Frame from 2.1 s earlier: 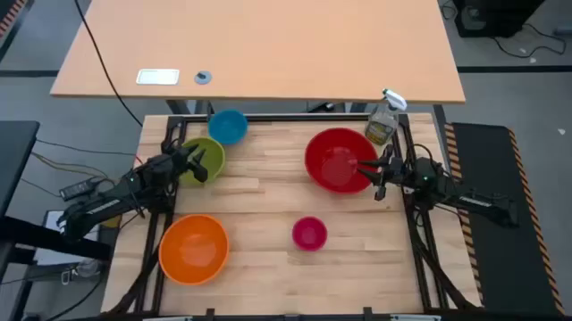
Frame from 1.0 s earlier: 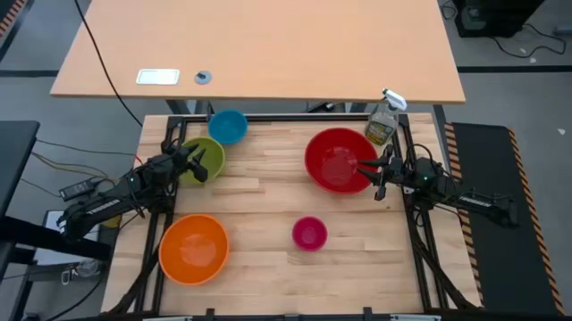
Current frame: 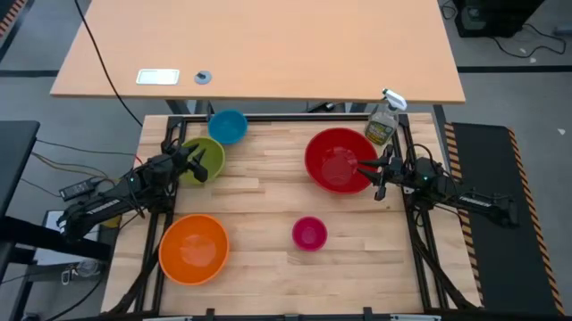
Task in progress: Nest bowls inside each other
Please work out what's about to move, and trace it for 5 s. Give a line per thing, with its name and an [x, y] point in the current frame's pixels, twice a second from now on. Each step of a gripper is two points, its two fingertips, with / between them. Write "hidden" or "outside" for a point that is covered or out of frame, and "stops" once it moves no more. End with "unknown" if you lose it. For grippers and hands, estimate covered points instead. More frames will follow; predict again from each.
robot's left gripper: [200, 145]/[206, 150] [200, 145]/[206, 150] [199, 138]/[206, 142] [187, 121]/[188, 122] [186, 127]/[183, 130] [188, 129]/[185, 133] [197, 140]/[199, 147] [193, 139]/[193, 145] [192, 193]/[190, 201] [203, 207]/[198, 218] [204, 209]/[202, 220]
robot's right gripper: [357, 169]/[358, 162] [357, 169]/[358, 162] [371, 149]/[373, 143] [366, 148]/[365, 142] [310, 118]/[311, 115] [266, 119]/[265, 116] [241, 177]/[241, 171] [233, 216]/[235, 209] [239, 233]/[242, 225] [250, 231]/[254, 221] [255, 240]/[258, 230]

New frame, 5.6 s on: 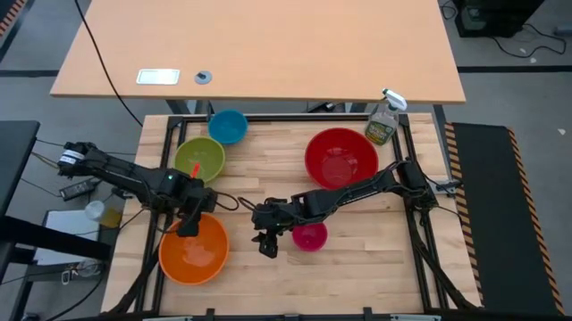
orange bowl: [194, 249] [208, 243] [221, 237] [235, 232] [247, 233] [263, 222] [287, 192] [316, 174] [340, 160] [340, 163] [340, 165]
robot's left gripper: [200, 214]/[199, 219] [201, 214]/[201, 215] [202, 214]/[202, 215] [218, 209]/[218, 209] [224, 208]/[226, 211] [224, 195]/[231, 205] [217, 172]/[224, 181] [220, 170]/[229, 178] [217, 164]/[227, 169] [209, 170]/[220, 174] [207, 176]/[216, 186]
robot's right gripper: [252, 240]/[255, 229] [249, 236]/[252, 226] [244, 216]/[250, 206] [252, 215]/[257, 205] [261, 204]/[262, 203] [274, 197]/[275, 196] [310, 158]/[311, 157] [355, 146]/[357, 146] [365, 152]/[367, 152] [358, 152]/[366, 149] [353, 132]/[365, 127]

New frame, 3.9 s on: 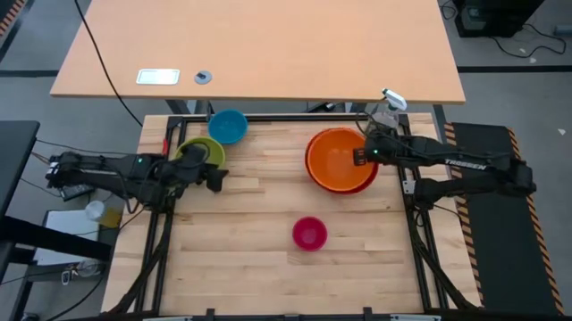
green bowl: [199, 160] [199, 160] [199, 160] [199, 160] [197, 165] [249, 161] [306, 148] [337, 154] [341, 164] stops
robot's left gripper: [218, 165]/[229, 171] [211, 171]/[222, 175] [206, 174]/[217, 182] [206, 178]/[211, 188] [209, 186]/[209, 186] [251, 186]/[251, 187] [300, 169]/[299, 169] [323, 176]/[323, 176] [326, 176]/[324, 180] [331, 167]/[324, 179] [305, 151]/[302, 161]
robot's right gripper: [365, 150]/[366, 150] [360, 154]/[366, 152] [353, 137]/[365, 131] [350, 134]/[361, 128] [348, 133]/[358, 127] [344, 133]/[354, 127] [372, 134]/[382, 131] [377, 145]/[387, 143] [374, 140]/[383, 138] stops

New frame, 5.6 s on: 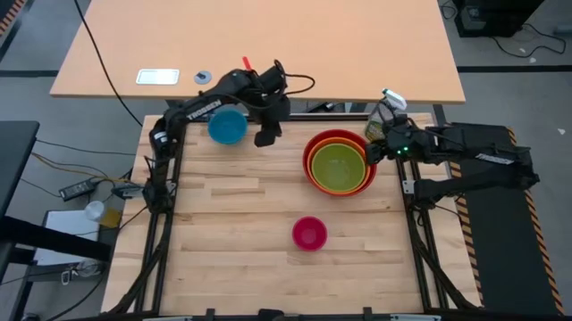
blue bowl: [228, 128] [228, 128] [228, 128] [228, 128] [228, 128] [228, 128] [231, 130] [238, 135] [253, 142] [295, 150] [330, 157]
robot's left gripper: [280, 133]/[280, 135] [250, 122]/[250, 122] [249, 112]/[249, 112] [238, 126]/[239, 126] [213, 122]/[221, 123] [205, 127]/[218, 128] [208, 132]/[218, 133] [212, 133]/[215, 133] [241, 138]/[241, 138] [298, 136]/[299, 136] [321, 142]/[321, 143]
robot's right gripper: [362, 147]/[371, 143] [349, 152]/[359, 147] [346, 150]/[356, 146] [345, 149]/[355, 145] [337, 152]/[347, 147] [328, 156]/[337, 151] [326, 155]/[335, 150] [326, 155]/[334, 150] [330, 150]/[338, 145] [335, 141]/[343, 137] [339, 148]/[347, 144]

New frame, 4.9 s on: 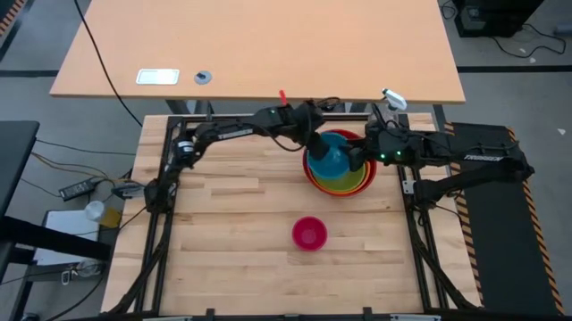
small pink bowl: [309, 234] [309, 234] [309, 234] [309, 234] [309, 234] [309, 234] [309, 234] [307, 233] [302, 230] [310, 207] [315, 152]
robot's left gripper: [319, 140]/[320, 141] [323, 139]/[327, 145] [310, 135]/[313, 145] [303, 161]/[304, 168] [286, 176]/[288, 183] [286, 187]/[288, 193] [291, 214]/[295, 222] [297, 216]/[301, 227] [297, 221]/[298, 222] [316, 191]/[316, 192] [315, 135]/[315, 135]
robot's right gripper: [339, 147]/[346, 142] [339, 149]/[347, 144] [341, 148]/[349, 144] [345, 155]/[354, 150] [327, 149]/[335, 144] [322, 149]/[329, 144] [335, 137]/[343, 133] [335, 145]/[342, 140] [334, 146]/[342, 141] [335, 151]/[342, 147] [351, 132]/[358, 128]

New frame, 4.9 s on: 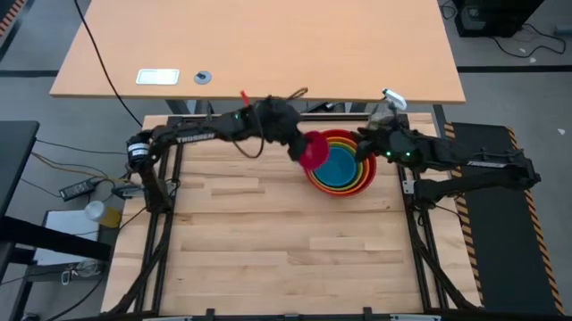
small pink bowl: [311, 150] [330, 159] [331, 162] [333, 166] stops
robot's left gripper: [311, 141]/[312, 142] [328, 146]/[328, 147] [329, 150]/[330, 153] [324, 144]/[329, 156] [310, 134]/[313, 141] [264, 149]/[268, 155] [223, 142]/[227, 147] [216, 149]/[219, 153] [218, 159]/[220, 162] [222, 166]/[224, 168] [224, 171]/[226, 173]
robot's right gripper: [350, 133]/[357, 130] [350, 129]/[357, 124] [343, 140]/[350, 134] [344, 141]/[351, 136] [347, 154]/[353, 149] [351, 148]/[355, 144] [377, 127]/[379, 124] [386, 134]/[387, 132] [378, 144]/[379, 143] [365, 152]/[366, 152] [363, 153]/[363, 153]

